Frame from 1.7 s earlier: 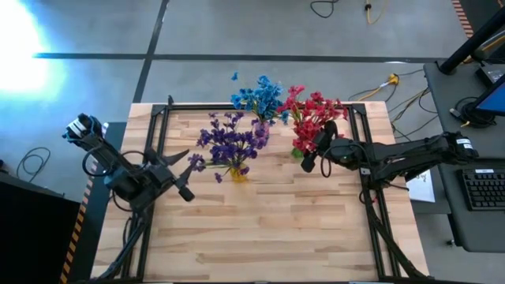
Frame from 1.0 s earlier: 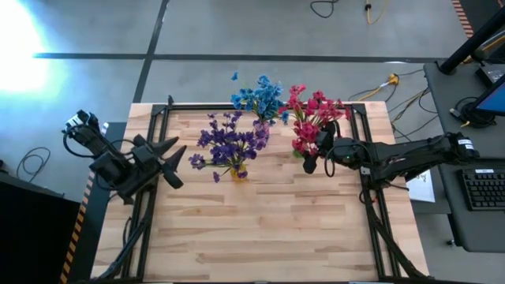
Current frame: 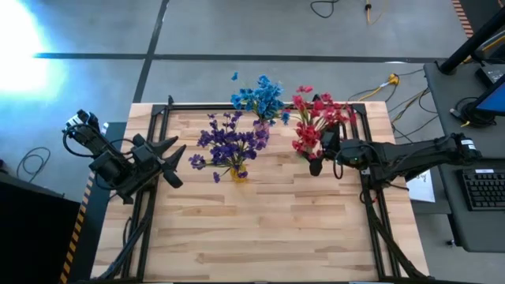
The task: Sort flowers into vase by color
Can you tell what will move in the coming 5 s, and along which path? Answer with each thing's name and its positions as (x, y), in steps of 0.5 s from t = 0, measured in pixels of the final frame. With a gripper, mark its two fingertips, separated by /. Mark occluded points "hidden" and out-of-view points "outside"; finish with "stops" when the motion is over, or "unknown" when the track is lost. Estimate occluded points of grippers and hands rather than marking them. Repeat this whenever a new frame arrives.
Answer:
robot's left gripper: (179, 138)/(185, 145) (179, 138)/(185, 146) (179, 138)/(185, 146) (182, 142)/(189, 149) (193, 153)/(200, 161) (192, 152)/(199, 161) (199, 160)/(206, 169) (197, 143)/(205, 153) (219, 124)/(226, 134) (236, 123)/(240, 134) (240, 124)/(243, 137)

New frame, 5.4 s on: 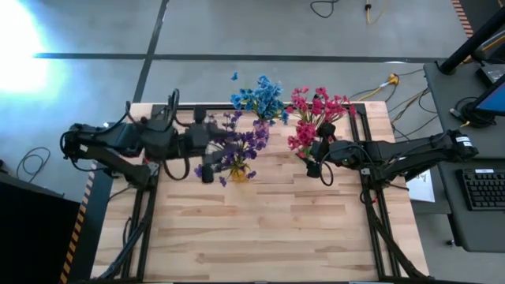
robot's left gripper: (239, 134)/(240, 146) (239, 150)/(240, 162) (235, 180)/(236, 192) (260, 224)/(260, 237) (268, 213)/(271, 224) (260, 205)/(263, 215) (249, 195)/(253, 204) (246, 194)/(251, 203) stops
robot's right gripper: (296, 153)/(302, 134) (296, 153)/(302, 134) (296, 153)/(302, 134) (296, 153)/(302, 134) (297, 150)/(304, 131) (296, 149)/(303, 131) (298, 145)/(307, 128) (300, 154)/(307, 135) (307, 156)/(309, 137) (315, 154)/(313, 137) (325, 155)/(319, 140)

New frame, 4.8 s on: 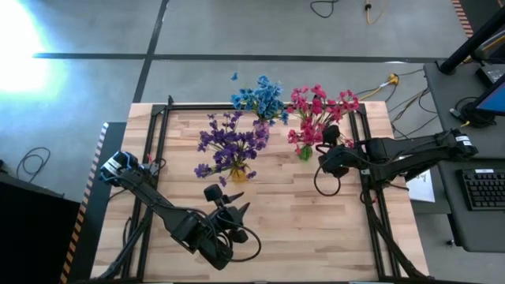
pink flower bunch: (331, 119) (329, 120) (327, 121) (326, 120) (326, 120) (335, 112) (357, 103) (363, 96) (366, 89) (365, 87) (356, 97)
robot's left gripper: (244, 193)/(249, 201) (244, 192)/(248, 201) (243, 192)/(248, 201) (243, 192)/(248, 201) (243, 192)/(248, 201) (243, 193)/(248, 201) (243, 193)/(248, 201) (243, 191)/(248, 200) (244, 189)/(248, 197) (250, 180)/(255, 189) (261, 153)/(267, 166)
robot's right gripper: (321, 155)/(317, 139) (329, 154)/(320, 141) (334, 153)/(321, 143) (334, 148)/(323, 138) (332, 154)/(320, 143) (335, 141)/(325, 130) (336, 132)/(331, 117) (341, 119)/(340, 102) (328, 109)/(330, 92) (314, 110)/(328, 84) (335, 167)/(327, 136)

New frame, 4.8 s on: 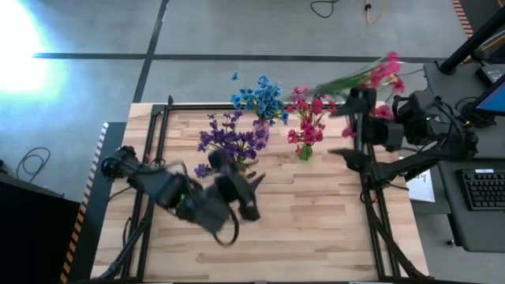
pink flower bunch: (364, 85) (343, 114) (323, 142) (306, 166) (305, 171) (303, 176) (300, 181) (297, 186) (297, 210) (299, 244) (297, 246)
robot's left gripper: (258, 162)/(264, 173) (275, 155)/(281, 175) (282, 160)/(290, 179) (286, 166)/(294, 183) (292, 181)/(292, 182) (287, 180)/(287, 180) (283, 188)/(283, 188) (279, 193)/(280, 193) (279, 202)/(279, 202) (283, 236)/(283, 236) (285, 235)/(285, 236)
robot's right gripper: (326, 146)/(328, 114) (325, 184)/(311, 158) (322, 210)/(304, 188) (316, 228)/(296, 209) (311, 232)/(291, 213) (318, 238)/(297, 219) (322, 241)/(300, 223) (332, 244)/(307, 225) (346, 237)/(319, 217) (337, 204)/(322, 179) (313, 212)/(303, 190)

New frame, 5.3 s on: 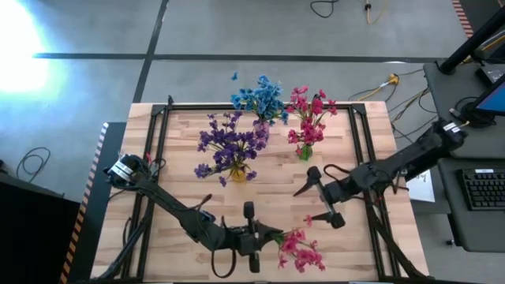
pink flower bunch: (294, 245) (297, 230) (298, 223) (298, 220) (296, 217) (295, 212) (312, 168) (329, 140) (354, 121) (369, 109) (372, 110)
robot's left gripper: (284, 233)/(284, 233) (285, 220)/(285, 220) (286, 215)/(286, 215) (286, 214)/(286, 214) (286, 214)/(286, 214) (284, 210)/(286, 215) (264, 206)/(270, 219) (273, 213)/(275, 226) (270, 206)/(272, 218) stops
robot's right gripper: (304, 219)/(293, 197) (292, 228)/(281, 205) (287, 235)/(275, 212) (281, 230)/(276, 218) (278, 224)/(278, 222) (278, 219)/(278, 218) (298, 173)/(298, 173) (315, 155)/(315, 154) (334, 128)/(334, 127) (346, 116)/(346, 115) (344, 118)/(344, 118)

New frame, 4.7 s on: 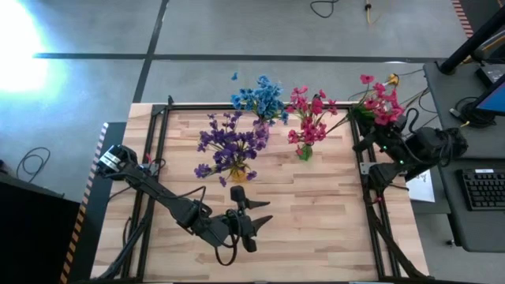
pink flower bunch: (371, 106) (373, 112) (370, 116) (365, 117) (360, 118) (356, 119) (352, 120) (346, 123) (342, 127) (337, 129) (334, 130)
robot's right gripper: (344, 115)/(344, 114) (343, 123)/(343, 123) (341, 123)/(342, 123) (337, 123)/(337, 123) (333, 125)/(334, 125) (332, 122)/(332, 121) (329, 124)/(329, 124) (325, 126)/(325, 126) (323, 129)/(327, 124) (318, 134)/(327, 126) (315, 141)/(324, 132)

